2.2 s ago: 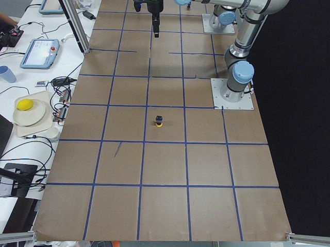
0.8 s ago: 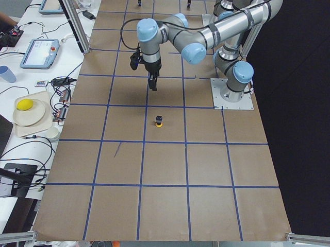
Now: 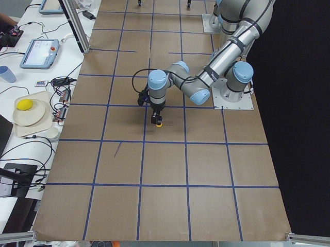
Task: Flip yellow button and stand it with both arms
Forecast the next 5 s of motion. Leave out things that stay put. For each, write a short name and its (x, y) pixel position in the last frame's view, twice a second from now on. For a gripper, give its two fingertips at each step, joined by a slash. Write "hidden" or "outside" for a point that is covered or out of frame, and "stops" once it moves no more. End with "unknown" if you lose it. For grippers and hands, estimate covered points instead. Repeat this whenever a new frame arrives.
yellow button with black body: (159, 121) (159, 121) (159, 120) (157, 101) (155, 82) (153, 63) hidden hidden hidden hidden hidden
robot's left gripper: (156, 124)/(161, 111) (157, 125)/(161, 112) (158, 125)/(161, 113) (159, 122)/(160, 118) (157, 113)/(158, 108) (154, 67)/(154, 62) (152, 24)/(151, 18) outside outside outside outside

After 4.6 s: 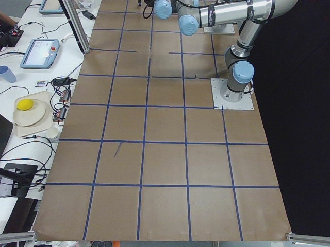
robot's left gripper: outside outside outside outside outside outside outside outside outside outside (158, 6)/outside

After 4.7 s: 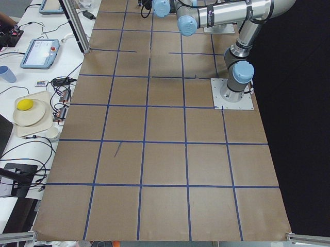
robot's left gripper: outside (156, 16)/(151, 1) (149, 29)/(143, 15) (145, 34)/(140, 20) (149, 35)/(147, 23) (153, 38)/(152, 27) (153, 38)/(154, 28) (147, 36)/(148, 25) (151, 37)/(151, 26) stops
robot's right gripper: outside outside outside outside outside (166, 3)/(163, 2) (167, 2)/(163, 1) outside outside outside outside

